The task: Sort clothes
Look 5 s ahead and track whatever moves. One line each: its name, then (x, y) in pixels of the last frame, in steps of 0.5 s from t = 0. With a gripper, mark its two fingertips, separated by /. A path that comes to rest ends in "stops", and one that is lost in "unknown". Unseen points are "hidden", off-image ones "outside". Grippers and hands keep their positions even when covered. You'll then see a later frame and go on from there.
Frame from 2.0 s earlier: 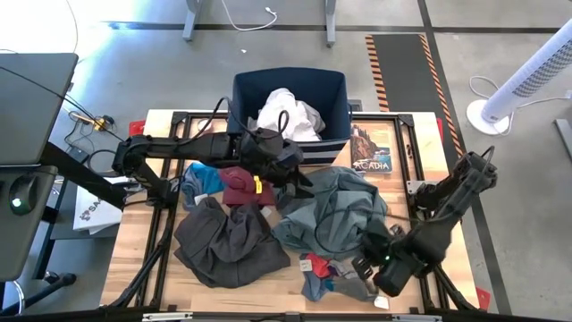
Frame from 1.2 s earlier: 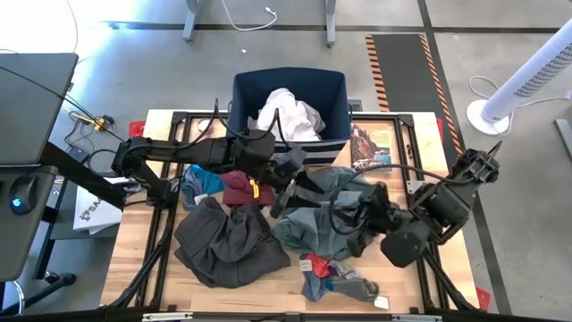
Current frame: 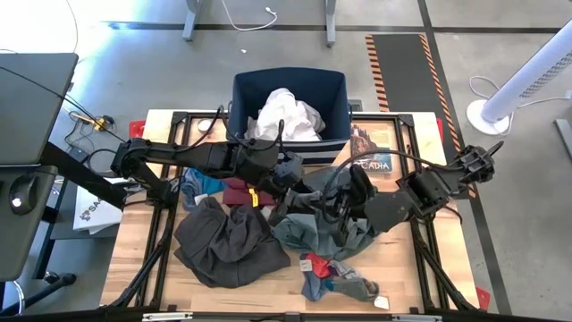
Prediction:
gray sock: (308, 204) (309, 204) (307, 201) (296, 153) (283, 101) (263, 75) (258, 93) (251, 114) hidden (251, 114) (251, 114)
robot's left gripper: (318, 198)/(315, 211) (314, 206)/(314, 206) (315, 204)/(315, 204) (304, 176)/(304, 176) (285, 104)/(285, 104) (261, 82)/(261, 82) (253, 85)/(259, 87) (259, 95)/(266, 99) (285, 153)/(286, 161) (294, 186)/(295, 196) (277, 197)/(281, 207)
robot's right gripper: (313, 202)/(313, 202) (312, 203)/(312, 202) (311, 208)/(314, 200) (341, 187)/(346, 178) (344, 191)/(349, 182) (339, 196)/(344, 187) (338, 198)/(343, 189) (339, 227)/(342, 218) (355, 287)/(358, 277) (366, 299)/(370, 289) (360, 294)/(363, 284)

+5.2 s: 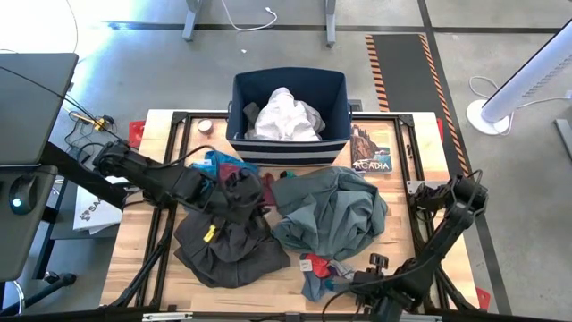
gray sock with blue toe: (354, 289) (354, 289) (351, 287) (335, 264) (317, 235) (301, 212) (288, 199) (285, 194) (284, 188) (284, 184) (285, 179)
robot's left gripper: (264, 198)/(269, 208) (241, 195)/(245, 203) (240, 198)/(244, 206) (260, 205)/(261, 214) (271, 182)/(272, 191) (274, 183)/(272, 191) (278, 183)/(276, 191) (278, 182)/(274, 188) (277, 180)/(273, 187) (287, 183)/(283, 190) (288, 179)/(285, 185)
robot's right gripper: (360, 293)/(361, 283) (353, 283)/(355, 276) (352, 286)/(352, 286) (346, 275)/(346, 275) (329, 238)/(329, 238) (309, 211)/(309, 211) (288, 199)/(288, 199) (287, 195)/(287, 195) (281, 177)/(281, 177) (280, 175)/(280, 175) (284, 177)/(284, 177)

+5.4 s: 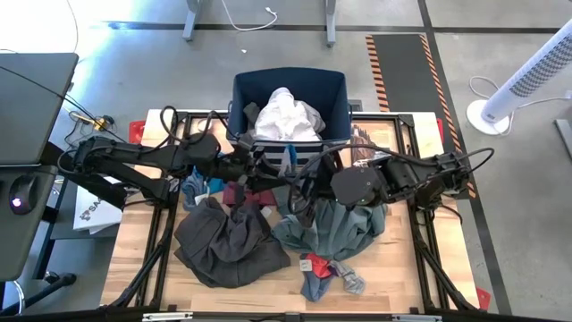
gray sock with blue toe: (286, 176) (285, 172) (277, 147) (285, 110) (303, 95) (314, 97) (320, 115) (322, 121) stops
robot's left gripper: (288, 176)/(287, 181) (287, 179)/(287, 179) (269, 150)/(269, 150) (283, 93)/(283, 93) (305, 78)/(305, 78) (313, 90)/(314, 90) (311, 89)/(316, 89) (286, 68)/(291, 73) (247, 114)/(253, 121) (239, 155)/(243, 162) (239, 166)/(242, 174)
robot's right gripper: (283, 179)/(283, 179) (283, 180)/(284, 179) (299, 168)/(304, 161) (338, 162)/(342, 155) (373, 142)/(377, 135) (380, 145)/(384, 138) (381, 143)/(385, 137) (366, 164)/(369, 157) (340, 194)/(343, 188) (303, 213)/(307, 208) (296, 228)/(300, 223)

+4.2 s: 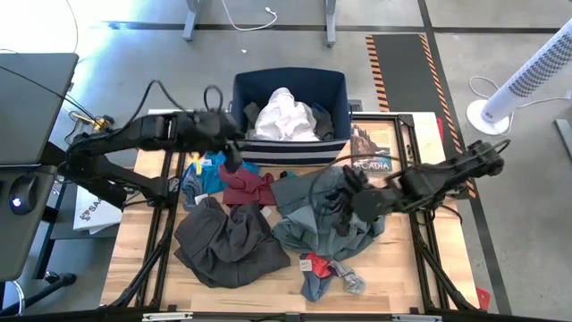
black sock with green tip: (288, 176) (288, 176) (288, 176) (288, 176) (288, 176) (288, 176) (288, 176) (288, 176) (288, 176) (294, 177) (301, 177)
robot's left gripper: (244, 136)/(249, 144) (238, 164)/(241, 172) (239, 166)/(242, 174) (242, 159)/(245, 167) (242, 159)/(245, 167) (242, 160)/(245, 168) (243, 159)/(246, 167) (243, 158)/(246, 166) (243, 158)/(247, 165) (244, 155)/(247, 163) (243, 153)/(247, 161)
robot's right gripper: (320, 204)/(324, 198) (300, 223)/(304, 218) (298, 221)/(302, 215) (297, 226)/(300, 220) (328, 220)/(328, 220) (368, 246)/(368, 246) (350, 236)/(350, 236) (341, 205)/(345, 203) (334, 205)/(340, 201) (339, 211)/(343, 209) (355, 203)/(356, 203)

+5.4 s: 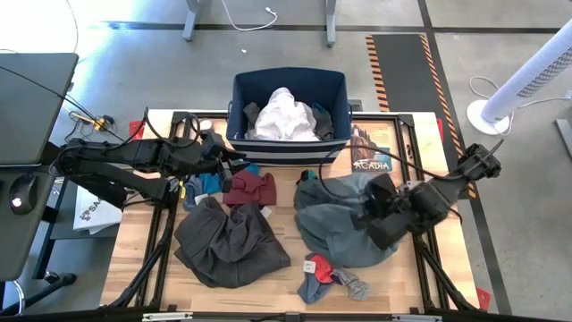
large gray-green garment: (344, 221) (352, 233) stops
maroon garment: (248, 186) (248, 186) (248, 186) (248, 186) (248, 186) (248, 186) (248, 185) (248, 183) (248, 182) (237, 171) (237, 169)
light gray patterned sock: (353, 284) (357, 293) stops
robot's left gripper: (246, 155)/(250, 162) (259, 159)/(262, 166) (268, 169)/(271, 177) (263, 176)/(265, 184) (252, 179)/(255, 186) (227, 188)/(233, 193) (219, 195)/(225, 198) (227, 192)/(233, 195) (234, 184)/(235, 184) (216, 160)/(216, 160) (218, 168)/(218, 168)
robot's right gripper: (362, 205)/(363, 205) (375, 228)/(375, 228) (368, 226)/(369, 226) (358, 233)/(361, 232) (350, 219)/(356, 213) (346, 201)/(352, 194) (350, 195)/(356, 189) (349, 191)/(355, 184) stops

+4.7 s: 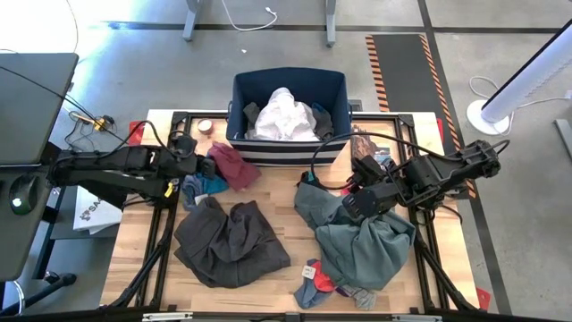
maroon garment: (232, 165) (240, 172) (248, 178) (255, 183) stops
dark sock with purple and teal patches: hidden hidden hidden (242, 196) (242, 196) (242, 196) (242, 195) (245, 189) (253, 165) (256, 116) (265, 99)
robot's left gripper: (211, 158)/(211, 158) (234, 175)/(234, 175) (241, 166)/(243, 165) (234, 173)/(238, 177) (232, 185)/(235, 193) (242, 192)/(244, 200) (243, 196)/(245, 199) (248, 196)/(248, 196) (251, 163)/(251, 163) (250, 110)/(250, 110) (265, 90)/(265, 90)

